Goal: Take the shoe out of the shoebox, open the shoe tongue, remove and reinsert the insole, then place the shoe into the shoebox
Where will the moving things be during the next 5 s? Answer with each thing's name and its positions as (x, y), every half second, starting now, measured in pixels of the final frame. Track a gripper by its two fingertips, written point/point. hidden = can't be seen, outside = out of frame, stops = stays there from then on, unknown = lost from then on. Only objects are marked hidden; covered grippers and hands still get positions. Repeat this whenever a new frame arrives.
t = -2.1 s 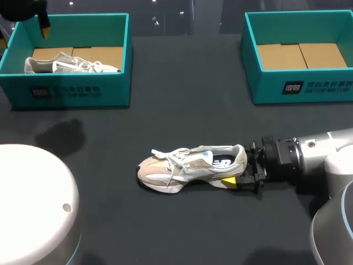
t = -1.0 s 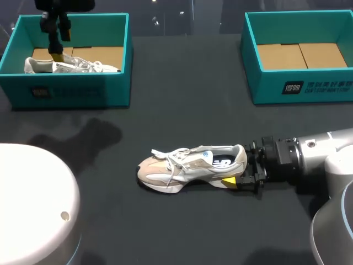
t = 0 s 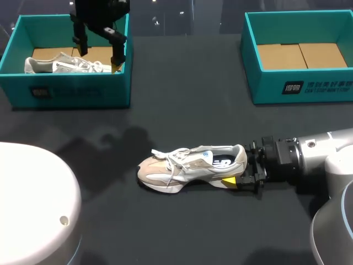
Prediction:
robot's left gripper: (86, 58)/(114, 72) (113, 83)/(146, 94) (143, 98)/(176, 108) (149, 104)/(183, 112) (175, 123)/(208, 131) (181, 133)/(214, 140) (189, 148)/(217, 155) (188, 154)/(212, 160) (191, 156)/(214, 162) (193, 155)/(215, 161) (192, 159)/(207, 164)

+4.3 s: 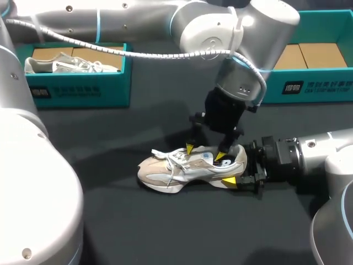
robot's left gripper: (190, 153)/(213, 158) (193, 158)/(210, 164) (189, 159)/(202, 164) (188, 154)/(200, 159) (199, 157)/(200, 157) (190, 157)/(191, 158) (167, 156)/(168, 156) (154, 166)/(155, 166) (146, 172)/(149, 172) (137, 164)/(156, 165) (163, 135)/(179, 140)

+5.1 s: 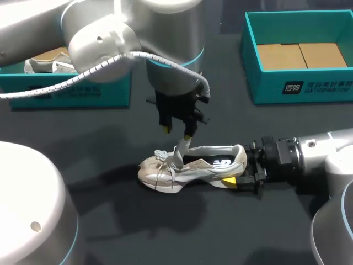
robot's left gripper: (171, 132)/(186, 138) (194, 124)/(194, 124) (210, 130)/(210, 130) (211, 141)/(211, 141) (219, 147)/(219, 147) (212, 156)/(212, 157) (213, 163)/(213, 164) (211, 170)/(211, 170) (208, 168)/(207, 177) (206, 167)/(206, 177) (206, 169)/(206, 171)

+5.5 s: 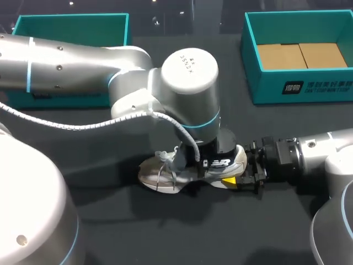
blue and black insole: (195, 167) (195, 163) (199, 159) (204, 155) (207, 153) (208, 154) (210, 155) (215, 150) (223, 143) (231, 134) (245, 117)
robot's left gripper: (203, 170)/(204, 171) (198, 164)/(198, 164) (195, 155)/(195, 156) (209, 150)/(209, 151) (220, 144)/(220, 152) (219, 148)/(220, 161) (219, 145)/(221, 159) (221, 147)/(221, 153) (235, 139)/(235, 140) (239, 130)/(240, 131) (253, 115)/(254, 117)

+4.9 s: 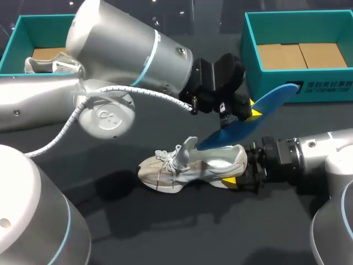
blue and black insole: (247, 118) (237, 113) (226, 108) (210, 106) (191, 108) (183, 110) (182, 112) stops
robot's left gripper: (257, 115)/(258, 117) (249, 106)/(250, 108) (233, 102)/(234, 104) (218, 100)/(218, 101) (198, 103)/(198, 105) (187, 102)/(187, 104) (186, 106)/(186, 108) stops
robot's right gripper: (223, 182)/(221, 159) (223, 182)/(221, 159) (223, 182)/(221, 159) (223, 182)/(221, 159) (223, 182)/(221, 159) (223, 182)/(221, 159) (223, 182)/(221, 159) (226, 180)/(224, 155) (237, 176)/(235, 150) (255, 174)/(250, 149) (262, 167)/(256, 141)

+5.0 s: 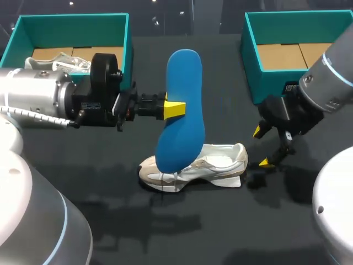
white and beige sneaker: (194, 167) (194, 167) (194, 167) (194, 167) (194, 167) (194, 167) (194, 166) (195, 166) (195, 162) (196, 156) (199, 150)
robot's right gripper: (262, 167)/(256, 141) (255, 169)/(250, 141) (254, 169)/(248, 141) (237, 164)/(233, 135) (223, 158)/(220, 131) (213, 159)/(210, 134) (211, 161)/(208, 143) (212, 155)/(212, 154) (212, 150)/(212, 149) (216, 150)/(216, 149) (219, 149)/(220, 148)

